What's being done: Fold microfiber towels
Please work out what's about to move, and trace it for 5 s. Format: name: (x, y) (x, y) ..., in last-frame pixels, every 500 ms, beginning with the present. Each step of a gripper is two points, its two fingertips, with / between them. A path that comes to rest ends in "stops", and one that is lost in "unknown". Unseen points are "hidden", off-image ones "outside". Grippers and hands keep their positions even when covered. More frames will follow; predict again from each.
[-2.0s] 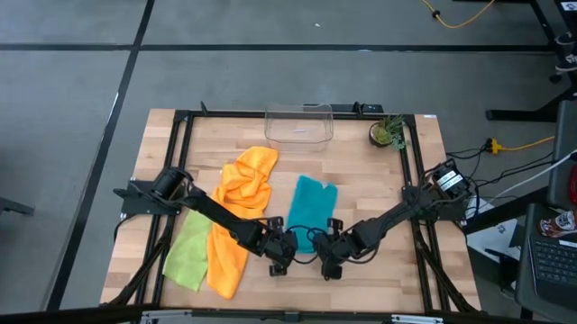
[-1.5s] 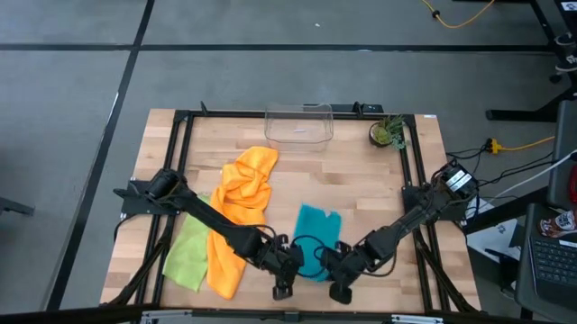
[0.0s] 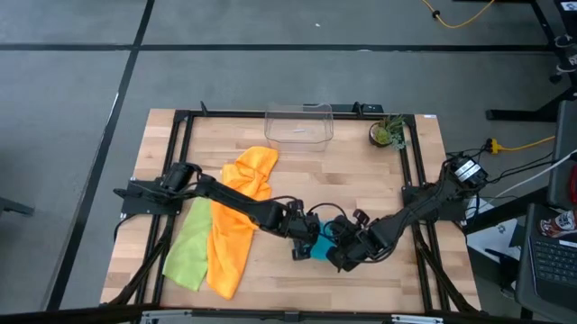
teal microfiber towel: (318, 239) (317, 237) (316, 237) (316, 237) (318, 228) (323, 205) (327, 183) (337, 168) stops
robot's left gripper: (309, 232)/(309, 232) (305, 225)/(306, 230) (296, 211)/(299, 220) (290, 220)/(294, 229) (263, 221)/(269, 229) (252, 218)/(258, 226) (245, 214)/(251, 223) (240, 211)/(246, 220) (235, 198)/(242, 207) stops
robot's right gripper: (334, 235)/(335, 233) (330, 232)/(336, 223) (327, 225)/(335, 216) (322, 235)/(328, 226) (311, 243)/(316, 233) (315, 228)/(321, 219) (323, 194)/(329, 185) (327, 173)/(334, 165) (305, 186)/(309, 177) (281, 226)/(284, 217) (259, 232)/(259, 220)

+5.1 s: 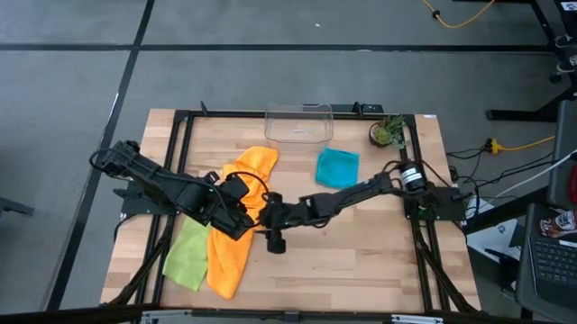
orange microfiber towel: (232, 242) (232, 242) (232, 242) (232, 242) (237, 243) (243, 245) (249, 246) (258, 251) (265, 255) stops
robot's left gripper: (237, 196)/(244, 205) (238, 195)/(246, 204) (238, 195)/(246, 204) (238, 195)/(246, 204) (238, 195)/(246, 204) (238, 196)/(245, 205) (258, 210)/(263, 221) (269, 217)/(272, 228) (292, 208)/(292, 217) (298, 201)/(294, 209) (299, 203)/(294, 210)
robot's right gripper: (256, 234)/(256, 222) (261, 242)/(260, 230) (260, 241)/(259, 229) (262, 233)/(262, 222) (269, 231)/(270, 226) (283, 243)/(283, 243) (307, 235)/(307, 235) (322, 257)/(322, 257) (327, 266)/(327, 266) (324, 261)/(324, 261) (324, 261)/(324, 261)

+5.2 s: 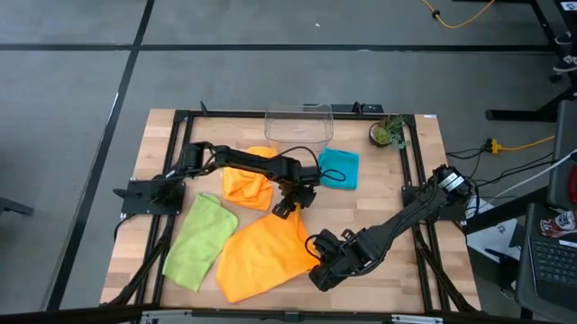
orange microfiber towel: (268, 255) (268, 255) (270, 251) (271, 247) (276, 240) (287, 227) (298, 215) (305, 200) (309, 181) (306, 207) (304, 243)
robot's left gripper: (299, 204)/(294, 211) (303, 202)/(297, 209) (300, 203)/(295, 210) (296, 205)/(296, 206) (293, 184)/(293, 184) (279, 157)/(279, 157) (281, 177)/(281, 177) (278, 142)/(278, 142) (272, 159)/(272, 159) (276, 230)/(276, 230) (280, 292)/(280, 292)
robot's right gripper: (324, 261)/(324, 261) (323, 260)/(323, 260) (322, 259)/(322, 259) (322, 258)/(322, 258) (337, 244)/(337, 244) (338, 200)/(338, 200) (346, 199)/(346, 198) (344, 169)/(344, 169) (360, 170)/(360, 170) (351, 229)/(351, 229) (349, 285)/(349, 285)

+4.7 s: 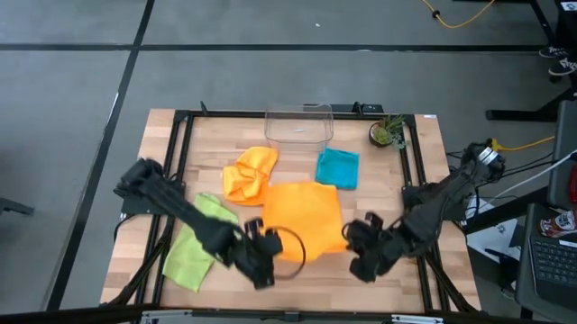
orange microfiber towel: (304, 221) (305, 250) (305, 250) (305, 245) (305, 242) (305, 240) (305, 239) (305, 239) (304, 239) stops
robot's left gripper: (277, 258)/(277, 258) (276, 303)/(276, 303) (276, 268)/(276, 268) (272, 245)/(272, 245) (274, 237)/(274, 237) (273, 224)/(273, 224) (268, 216)/(269, 220) (257, 199)/(261, 205) (249, 216)/(253, 224) (248, 225)/(253, 232) (247, 227)/(252, 234)
robot's right gripper: (348, 252)/(348, 252) (355, 299)/(355, 299) (346, 261)/(346, 261) (342, 241)/(342, 241) (344, 229)/(344, 229) (342, 223)/(342, 223) (341, 222)/(344, 218) (341, 228)/(347, 221) (327, 237)/(332, 230) (299, 230)/(305, 224) (298, 235)/(301, 229)

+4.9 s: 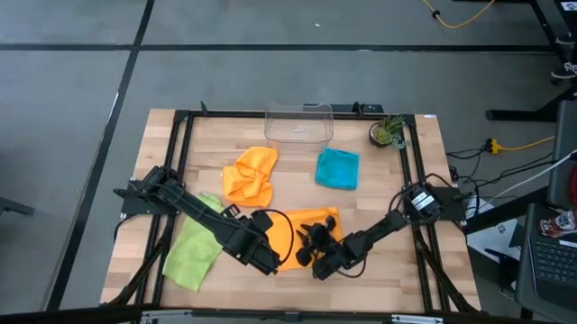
robot's right gripper: (299, 233)/(303, 228) (295, 252)/(293, 245) (302, 239)/(299, 234) (293, 227)/(295, 220) (299, 228)/(304, 224) (297, 237)/(300, 230) (284, 253)/(284, 246) (282, 231)/(283, 224) (288, 235)/(289, 227) (283, 219)/(285, 213) (287, 199)/(291, 194)

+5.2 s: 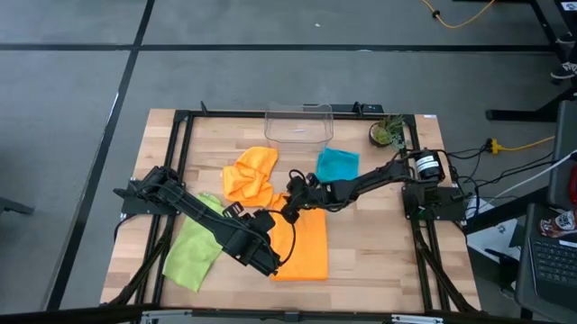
robot's left gripper: (252, 224)/(257, 231) (259, 235)/(262, 243) (291, 267)/(291, 277) (273, 281)/(273, 290) (254, 242)/(254, 250) (272, 274)/(270, 282) (276, 279)/(274, 288) (268, 260)/(269, 272) (272, 260)/(272, 276) (280, 272)/(279, 287) (279, 274)/(277, 288)
robot's right gripper: (284, 197)/(287, 192) (300, 213)/(303, 207) (326, 236)/(327, 228) (334, 260)/(335, 252) (333, 261)/(334, 253) (332, 259)/(333, 251) (332, 259)/(333, 251) (331, 264)/(332, 249) (325, 278)/(322, 261) (321, 285)/(320, 269) (319, 283)/(318, 267)

